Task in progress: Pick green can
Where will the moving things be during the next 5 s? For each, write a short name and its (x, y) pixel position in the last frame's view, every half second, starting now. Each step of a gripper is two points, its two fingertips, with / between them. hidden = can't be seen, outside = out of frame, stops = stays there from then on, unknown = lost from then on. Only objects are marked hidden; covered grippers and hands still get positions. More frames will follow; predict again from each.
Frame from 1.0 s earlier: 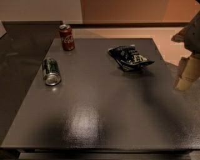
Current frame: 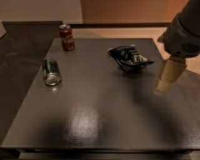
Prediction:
robot gripper: (158, 93)/(157, 41) (133, 97)/(142, 44) (108, 100)/(124, 47) (88, 100)/(113, 50) (73, 97)/(106, 52) (62, 92)/(100, 54) (52, 87)/(92, 56) (52, 87)/(92, 56) (47, 84)/(91, 57) (38, 80)/(84, 56) (32, 79)/(77, 57)

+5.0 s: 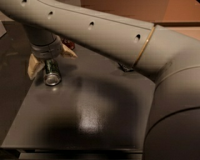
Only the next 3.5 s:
green can: (51, 72) (51, 72) (51, 72) (53, 71) (55, 70) (55, 67) (53, 61) (57, 52)
robot gripper: (32, 79)/(77, 57) (32, 78)/(76, 58) (32, 76)/(75, 58) (38, 76)/(72, 62) (43, 75)/(68, 65) (46, 73)/(65, 65) (43, 66)/(63, 57) (46, 58)/(68, 49)

